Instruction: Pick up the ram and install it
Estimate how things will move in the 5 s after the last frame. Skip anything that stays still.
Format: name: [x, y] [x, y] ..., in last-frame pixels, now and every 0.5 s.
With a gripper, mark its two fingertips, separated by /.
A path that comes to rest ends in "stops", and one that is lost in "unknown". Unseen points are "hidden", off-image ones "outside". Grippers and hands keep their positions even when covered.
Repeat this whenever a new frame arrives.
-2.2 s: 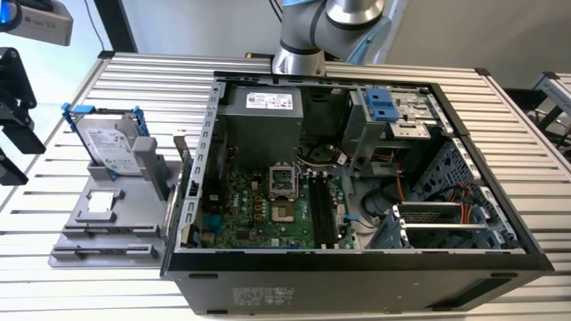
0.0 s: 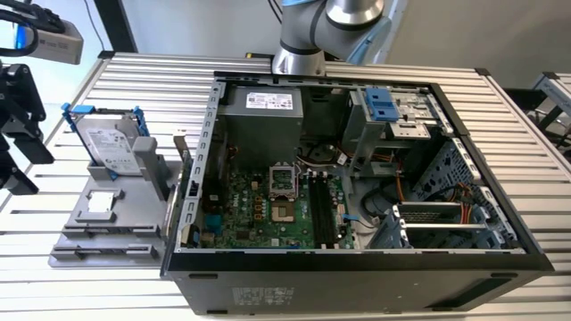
gripper: [47, 139]/[11, 203] [49, 142]/[15, 205] [51, 145]/[18, 208] [54, 148]/[22, 211] [57, 152]/[25, 214] [59, 155]/[28, 217] [60, 158]/[30, 220] [62, 161]/[32, 222] [64, 163]/[34, 224] [66, 166]/[37, 227] [69, 171]/[41, 231]

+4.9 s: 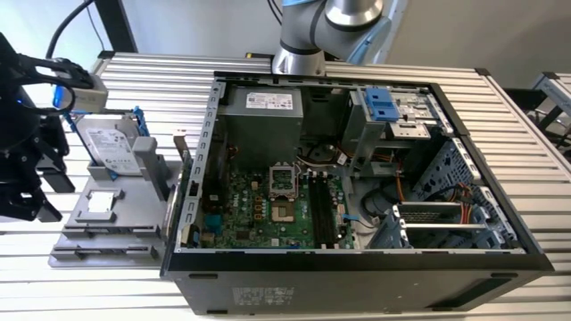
gripper: [68, 170]/[40, 230] [71, 174]/[43, 234] [73, 178]/[46, 237] [74, 179]/[47, 238] [74, 179]/[47, 238] [75, 181]/[49, 240] [77, 183]/[51, 242] [77, 183]/[51, 242] [78, 185]/[53, 243] [80, 187]/[55, 245] [83, 191]/[59, 248]

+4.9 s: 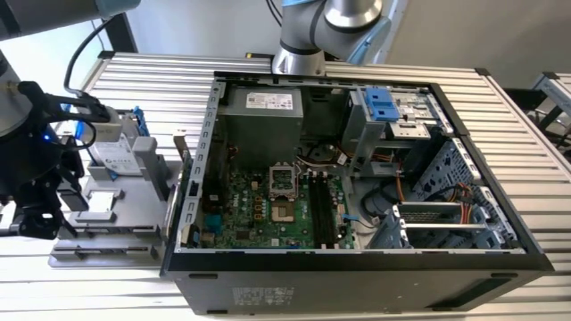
gripper: [82, 190]/[58, 248] [86, 194]/[63, 251] [90, 198]/[68, 255] [94, 202]/[72, 259] [98, 206]/[77, 262] [101, 209]/[80, 265] [104, 212]/[82, 267] [107, 215]/[84, 270] [110, 218]/[88, 272] [112, 220]/[90, 274] [113, 221]/[92, 275]

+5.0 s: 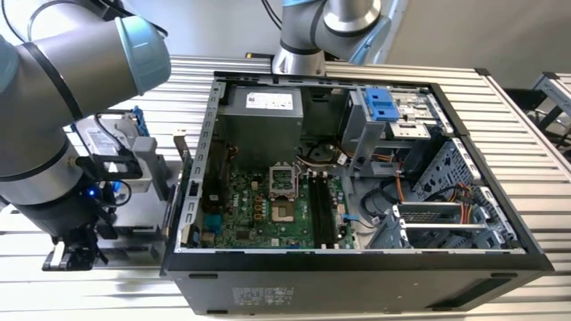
RAM stick: [103, 251] [103, 251] [103, 251] [103, 251] [104, 251] [105, 249] [105, 249] [103, 247] [98, 242] [91, 236] [85, 229]
gripper: [113, 221]/[92, 275] [114, 219]/[93, 272] [114, 218]/[93, 271] [107, 247]/[107, 247] [107, 247]/[107, 247] [107, 247]/[107, 247] [107, 248]/[107, 248] [107, 247]/[107, 247] [101, 242]/[101, 242] [96, 235]/[96, 235] [89, 228]/[89, 228]

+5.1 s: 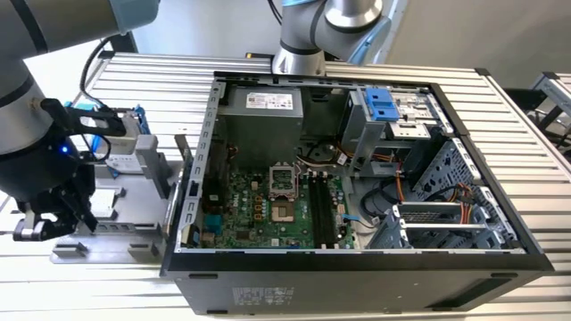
RAM stick: [84, 227] [78, 220] [69, 210] [61, 201] [50, 190] [40, 180] [41, 176] [42, 171] [52, 168] [75, 168] [97, 168]
gripper: [87, 226]/[87, 226] [80, 218]/[80, 218] [72, 209]/[72, 209] [63, 199]/[63, 199] [53, 188]/[53, 188] [42, 176]/[42, 176] [34, 167]/[34, 167] [37, 167]/[37, 167] [56, 167]/[56, 167] [78, 167]/[78, 167] [99, 167]/[99, 167]

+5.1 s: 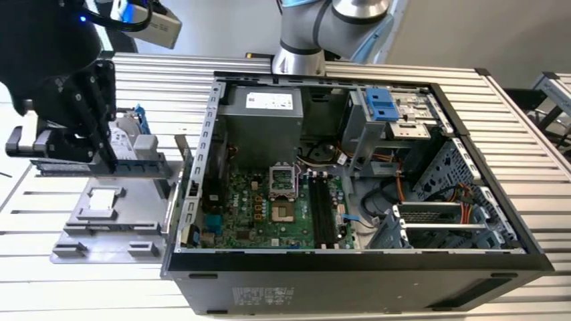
RAM stick: [102, 168] [120, 167] [144, 167] [165, 166] [187, 165] [209, 163] [230, 161] [252, 159] [269, 156] [282, 151] [295, 147]
gripper: [103, 167]/[103, 167] [126, 166]/[126, 166] [148, 166]/[148, 166] [170, 165]/[170, 165] [192, 164]/[192, 164] [217, 163]/[217, 163] [238, 162]/[238, 162] [256, 159]/[256, 159] [273, 156]/[273, 156] [289, 153]/[289, 153] [304, 150]/[304, 150]

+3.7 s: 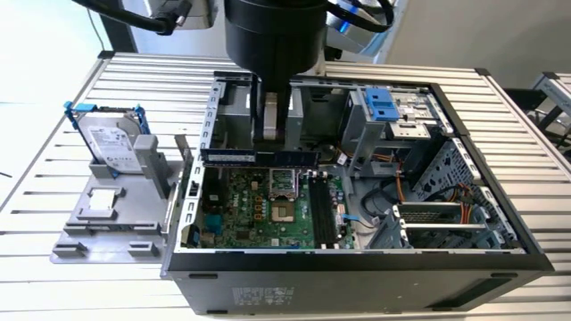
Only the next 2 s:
RAM stick: [260, 159] [274, 154] [287, 149] [301, 145] [314, 140]
gripper: [263, 158]/[263, 158] [280, 155]/[280, 155] [295, 152]/[295, 152] [309, 148]/[309, 148] [319, 141]/[319, 141]

